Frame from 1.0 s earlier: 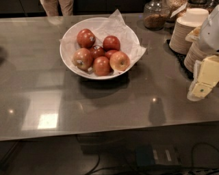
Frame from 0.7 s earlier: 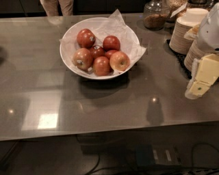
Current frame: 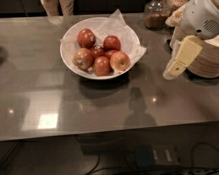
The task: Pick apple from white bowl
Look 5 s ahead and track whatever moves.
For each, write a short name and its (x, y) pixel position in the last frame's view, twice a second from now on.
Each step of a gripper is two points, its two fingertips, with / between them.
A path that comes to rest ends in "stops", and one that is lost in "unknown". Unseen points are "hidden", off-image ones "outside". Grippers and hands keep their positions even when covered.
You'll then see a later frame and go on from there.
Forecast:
robot gripper: (168, 76)/(167, 23) (164, 73)/(165, 21) (161, 73)/(164, 21) (145, 72)/(147, 25) (129, 71)/(131, 30) (127, 70)/(130, 34) (124, 68)/(128, 36) (121, 66)/(124, 40) (118, 68)/(121, 42) (117, 69)/(119, 44) (117, 69)/(119, 46)

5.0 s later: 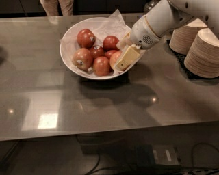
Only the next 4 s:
yellow-red apple: (120, 61) (120, 61) (120, 61) (119, 61) (119, 61) (119, 61) (120, 60) (124, 54) (126, 46)
robot gripper: (117, 69)/(119, 46) (118, 69)/(120, 48) (118, 69)/(121, 49) (117, 70)/(121, 51) (117, 70)/(121, 52) (117, 70)/(121, 53) (118, 69)/(122, 52) (123, 63)/(127, 45) (126, 55)/(129, 37)

